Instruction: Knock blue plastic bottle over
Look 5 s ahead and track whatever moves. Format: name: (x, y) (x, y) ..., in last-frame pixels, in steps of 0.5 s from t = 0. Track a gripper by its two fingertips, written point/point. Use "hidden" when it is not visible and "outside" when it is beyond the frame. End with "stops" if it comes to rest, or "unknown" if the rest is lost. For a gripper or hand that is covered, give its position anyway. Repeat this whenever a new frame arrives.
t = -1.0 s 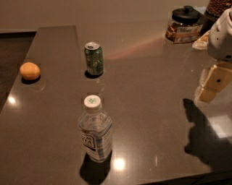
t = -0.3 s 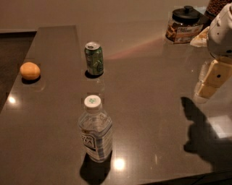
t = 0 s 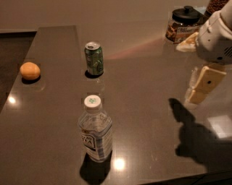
clear plastic bottle with blue label: (96, 130) (96, 130) (96, 130) (96, 130) (96, 130) (96, 129) (98, 125) (110, 105) (123, 86) (139, 79) (149, 82)
robot gripper: (177, 48)/(189, 107) (149, 61)/(168, 123) (129, 71)/(151, 136) (112, 79)/(136, 148) (96, 87)/(121, 159) (91, 97)/(105, 151) (91, 104)/(98, 137) (103, 88)/(109, 116) (115, 71)/(121, 95) (131, 67)/(136, 90) (141, 72)/(146, 93)

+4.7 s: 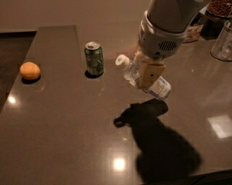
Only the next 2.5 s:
clear plastic bottle with blue label: (144, 78) (151, 84) (155, 89) (156, 94) (158, 99) (159, 101)
robot gripper: (136, 67)/(141, 89) (144, 74)/(148, 95) (147, 80)/(151, 101) (149, 87)/(152, 106) (150, 93)/(153, 112) (152, 95)/(154, 114)

